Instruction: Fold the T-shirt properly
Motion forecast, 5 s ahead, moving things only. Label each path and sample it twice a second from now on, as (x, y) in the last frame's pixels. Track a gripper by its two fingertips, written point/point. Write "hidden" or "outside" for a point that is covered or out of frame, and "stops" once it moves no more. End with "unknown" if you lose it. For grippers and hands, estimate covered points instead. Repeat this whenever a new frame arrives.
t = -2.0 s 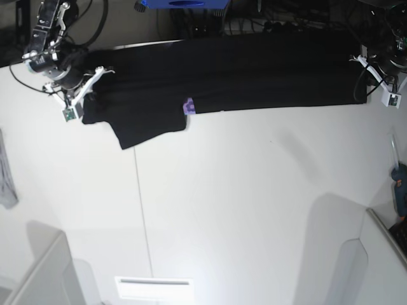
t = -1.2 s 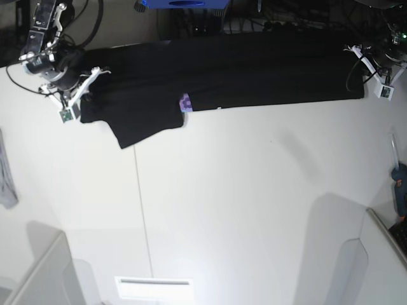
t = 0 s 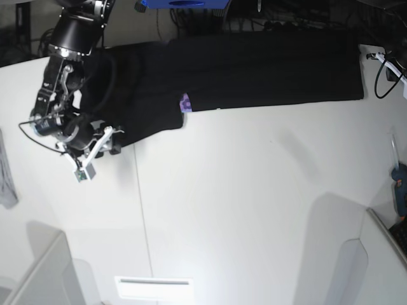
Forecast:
black T-shirt with sun print: (211, 78) (211, 78) (211, 78) (215, 76) (219, 75) (219, 74) (219, 74) (218, 78) (216, 90) (207, 108) (203, 109)
robot's left gripper: (388, 79)/(388, 79) (396, 77)/(396, 77) (396, 77)/(395, 77) (395, 77)/(395, 77) (395, 77)/(395, 77) (394, 80)/(394, 80) (369, 77)/(368, 77) (360, 68)/(360, 68) (346, 92)/(346, 92) (339, 114)/(339, 114) (355, 112)/(355, 112)
robot's right gripper: (116, 156)/(102, 158) (130, 152)/(117, 153) (119, 153)/(119, 153) (117, 131)/(116, 131) (115, 95)/(115, 95) (118, 83)/(118, 83) (123, 80)/(113, 82) (117, 103)/(116, 103) (114, 109)/(114, 109) (96, 123)/(96, 123) (86, 128)/(86, 128)

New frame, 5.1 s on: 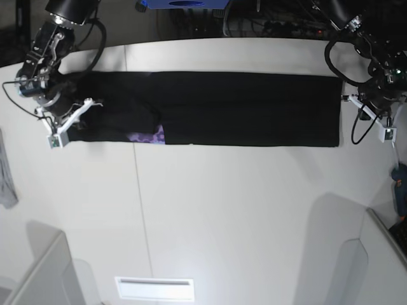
black T-shirt with sun print: (202, 109) (202, 109) (203, 109) (205, 108) (213, 106) (205, 105) (192, 106) (184, 106) (181, 106) stops
robot's left gripper: (360, 117)/(360, 117) (372, 110)/(345, 112) (342, 117)/(316, 118) (327, 117)/(326, 117) (349, 112)/(347, 112) (320, 117)/(318, 116) (266, 114)/(264, 113) (231, 114)/(228, 112) (207, 112)/(205, 111) (205, 113)/(203, 112) (201, 111)/(199, 110)
robot's right gripper: (84, 131)/(84, 131) (87, 132)/(87, 132) (91, 128)/(91, 128) (91, 129)/(90, 129) (91, 128)/(91, 128) (95, 127)/(95, 127) (94, 126)/(94, 126) stops

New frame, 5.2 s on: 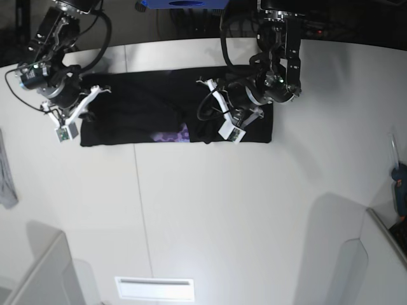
robot's left gripper: (202, 111)/(200, 110) (210, 123)/(188, 110) (182, 129)/(162, 112) (248, 140)/(248, 140) (232, 119)/(232, 119) (188, 118)/(188, 118) (156, 110)/(156, 110) (189, 139)/(189, 139) (312, 123)/(312, 123) (312, 101)/(312, 101) (291, 103)/(291, 102)
robot's right gripper: (95, 123)/(95, 123) (95, 123)/(95, 123) (95, 123)/(94, 123) (93, 127)/(93, 127) (92, 136)/(92, 136) (93, 134)/(92, 134) (93, 134)/(92, 134) (73, 132)/(73, 132) (79, 132)/(57, 130) (94, 127)/(75, 123) (102, 126)/(85, 122)

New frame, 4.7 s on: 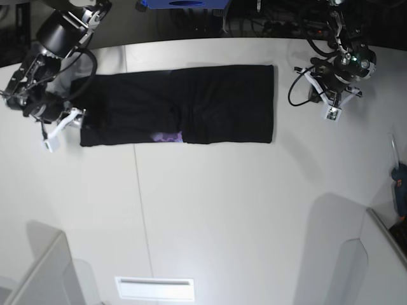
black T-shirt with sun print: (177, 105) (177, 105) (174, 107) (174, 107) (176, 108) (179, 111) (185, 112) (191, 112) (199, 112) stops
robot's left gripper: (310, 99)/(310, 99) (275, 105)/(275, 105) (265, 107)/(265, 107) (264, 103)/(264, 103) (253, 103)/(253, 103) (241, 102)/(241, 101) (240, 107)/(240, 107) (240, 110)/(240, 110) (241, 110)/(241, 110) (242, 110)/(242, 109) (265, 110)/(265, 110)
robot's right gripper: (96, 128)/(77, 124) (103, 125)/(85, 121) (104, 121)/(95, 120) (100, 127)/(99, 127) (110, 131)/(109, 131) (124, 133)/(123, 133) (139, 134)/(137, 134) (159, 137)/(157, 138) (198, 125)/(197, 126) (232, 125)/(230, 125) (225, 125)/(224, 125)

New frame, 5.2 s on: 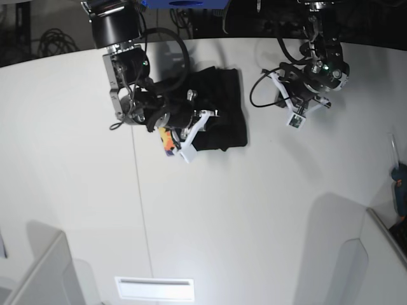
robot's left gripper: (276, 104)/(276, 104) (320, 93)/(320, 93) (327, 93)/(327, 92) (330, 93)/(330, 93) (330, 92)/(329, 92) (328, 90)/(328, 90) (320, 109)/(307, 105) (279, 134)/(248, 120) (242, 125)/(215, 114) (221, 117)/(216, 116) (217, 115)/(213, 111)
robot's right gripper: (225, 126)/(224, 126) (233, 133)/(221, 133) (257, 131)/(245, 132) (210, 155)/(204, 156) (205, 148)/(205, 148) (191, 151)/(191, 151) (197, 159)/(197, 159) (167, 154)/(167, 154) (139, 148)/(139, 148) (133, 140)/(133, 140) (109, 116)/(109, 116)

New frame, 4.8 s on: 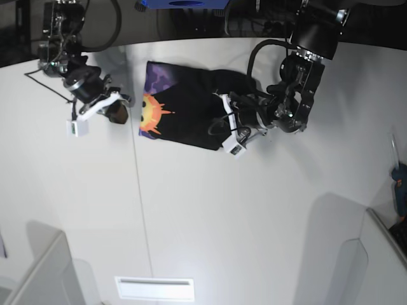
black T-shirt with sun print: (196, 107) (207, 98) (202, 107) (197, 111) (188, 107) (179, 102) (178, 103) (180, 105) (182, 108) stops
robot's left gripper: (214, 117)/(209, 114) (219, 119)/(216, 113) (204, 131)/(205, 125) (195, 131)/(197, 125) (187, 129)/(189, 123) (176, 120)/(178, 115) (176, 122)/(178, 117) (172, 141)/(180, 120) (178, 203)/(179, 175) (254, 171)/(254, 171) (299, 124)/(299, 124)
robot's right gripper: (120, 127)/(120, 127) (106, 103)/(106, 103) (113, 93)/(113, 93) (125, 84)/(125, 84) (124, 89)/(124, 89) (125, 86)/(125, 86) (125, 85)/(125, 85) (125, 86)/(125, 86) (123, 87)/(123, 87) (110, 72)/(110, 72) (104, 52)/(104, 53)

